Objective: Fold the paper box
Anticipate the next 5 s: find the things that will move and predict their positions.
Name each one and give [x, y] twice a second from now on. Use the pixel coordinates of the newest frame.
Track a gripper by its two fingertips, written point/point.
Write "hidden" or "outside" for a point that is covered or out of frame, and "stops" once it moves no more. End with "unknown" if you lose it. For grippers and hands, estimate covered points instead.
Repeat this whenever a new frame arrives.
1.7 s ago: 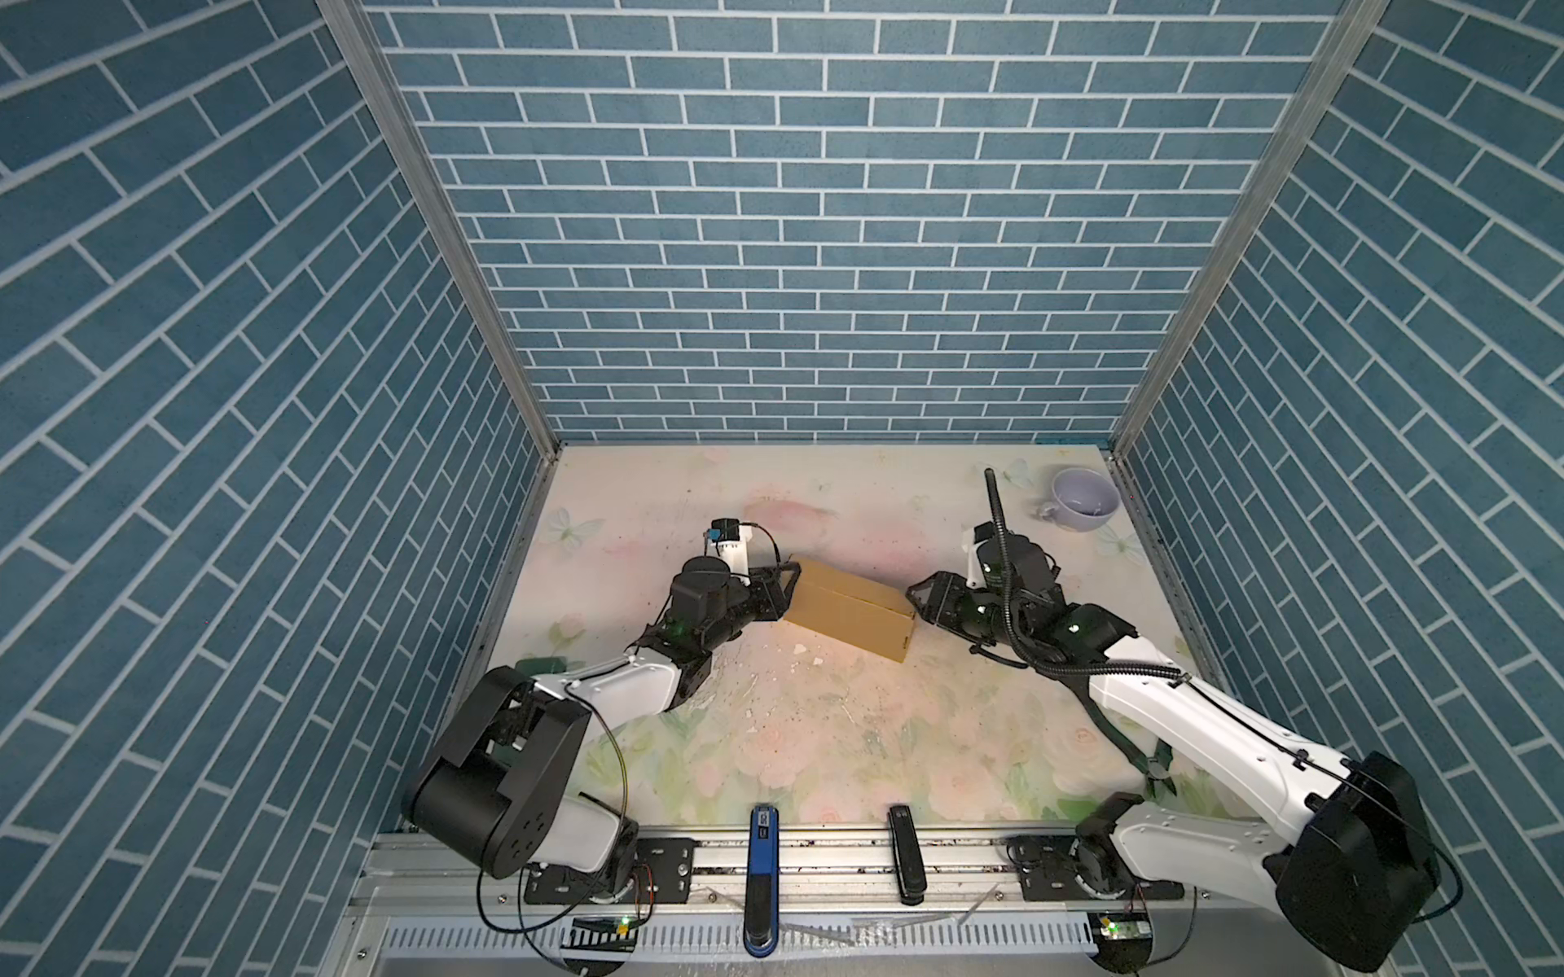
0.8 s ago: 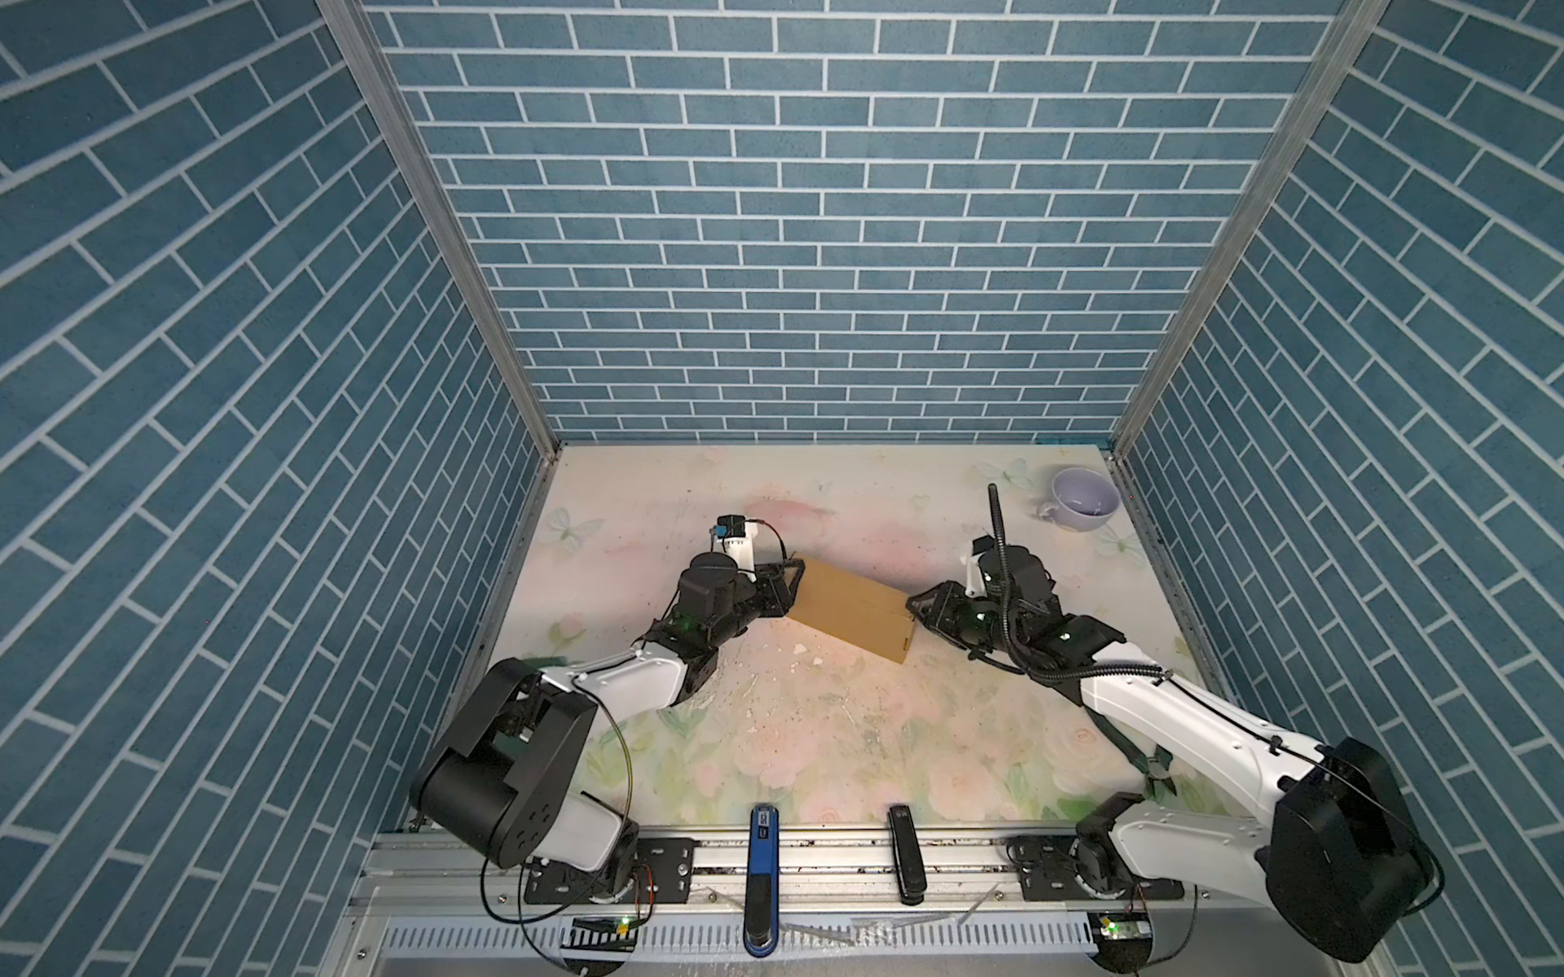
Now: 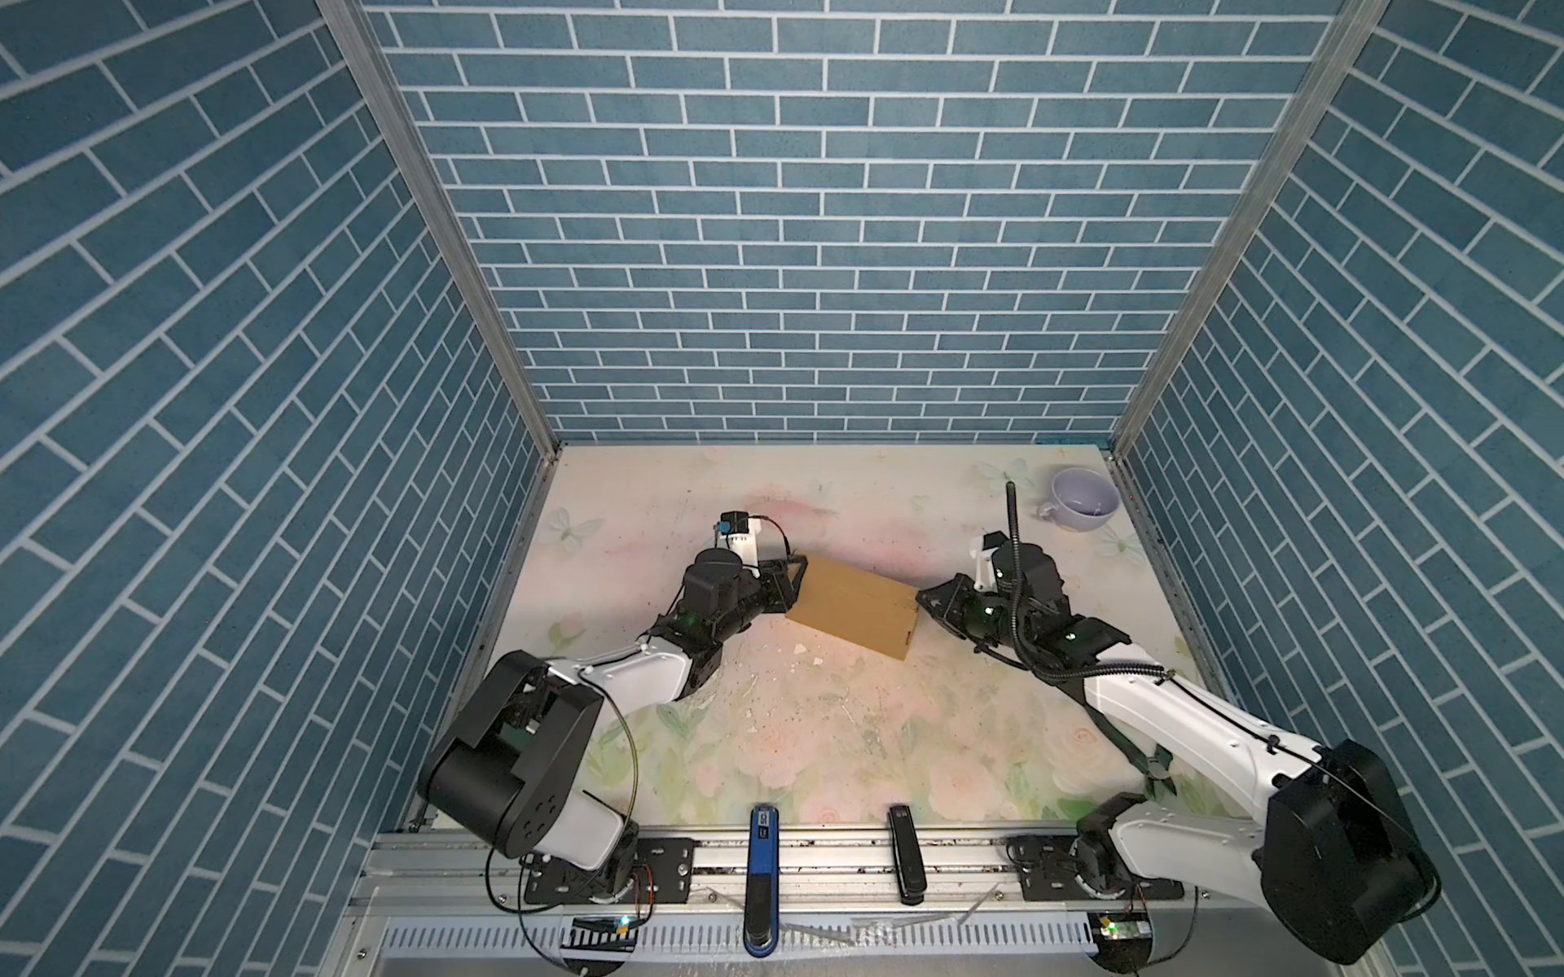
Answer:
brown cardboard box: [853, 608] [850, 607] [848, 606] [845, 606] [844, 606] [843, 606] [841, 608] [843, 615] [840, 626] [837, 636] [833, 647]
robot's left gripper: [787, 564]/[806, 562] [782, 567]/[808, 565] [777, 558]/[797, 557] [793, 557]/[799, 557] [792, 559]/[802, 559] [791, 561]/[802, 561] [787, 572]/[798, 572] [783, 588]/[794, 589] [782, 595]/[793, 595] [767, 637]/[779, 636] [748, 656]/[758, 654]
robot's right gripper: [918, 597]/[921, 599] [916, 596]/[919, 599] [914, 596]/[917, 598] [913, 595]/[916, 597] [910, 591]/[913, 593] [910, 591]/[914, 594] [909, 595]/[914, 598] [910, 607]/[917, 611] [911, 615]/[918, 619] [925, 641]/[933, 646] [930, 653]/[937, 657]

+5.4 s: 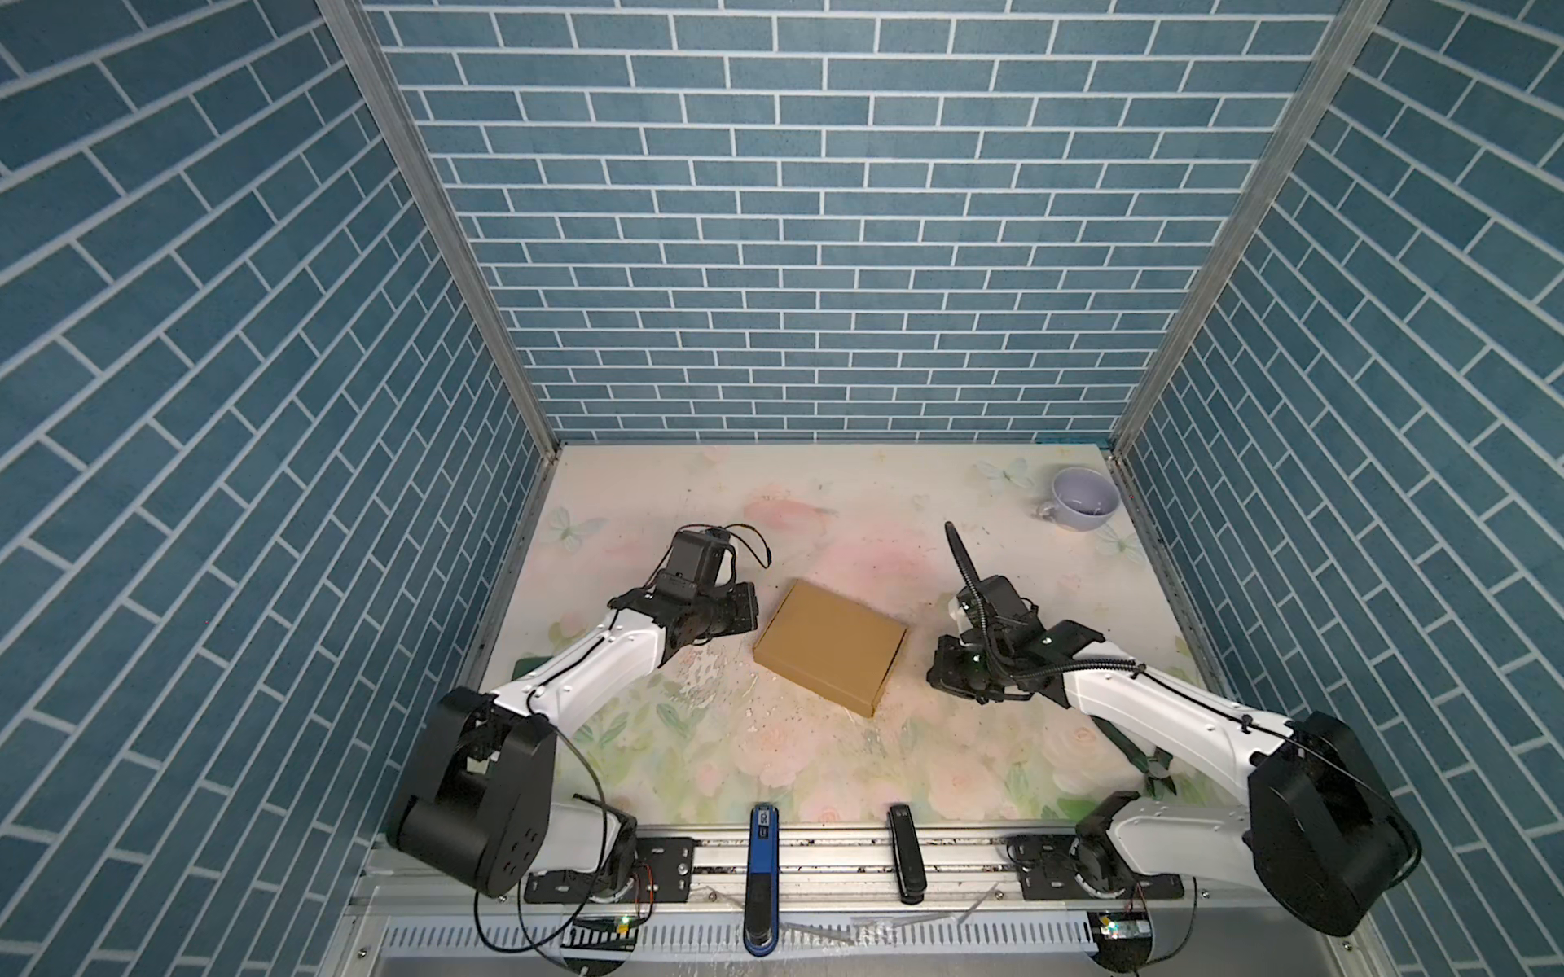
brown cardboard box: [831, 647] [831, 647] [838, 628] [842, 612] stops
robot's left gripper: [753, 610]/[757, 609] [750, 621]/[751, 621] [774, 634]/[774, 634] [779, 620]/[780, 620] [765, 619]/[781, 618] [726, 594]/[782, 590] [629, 592]/[692, 583] [558, 625]/[626, 612] [569, 611]/[634, 599] [591, 577]/[654, 574] [615, 588]/[674, 590]
robot's right gripper: [928, 678]/[929, 678] [910, 674]/[910, 674] [904, 650]/[905, 650] [908, 619]/[908, 620] [912, 614]/[919, 615] [922, 606]/[963, 615] [935, 603]/[981, 615] [959, 593]/[1006, 603] [976, 599]/[1024, 610] [994, 593]/[1048, 604] [1016, 587]/[1080, 593]

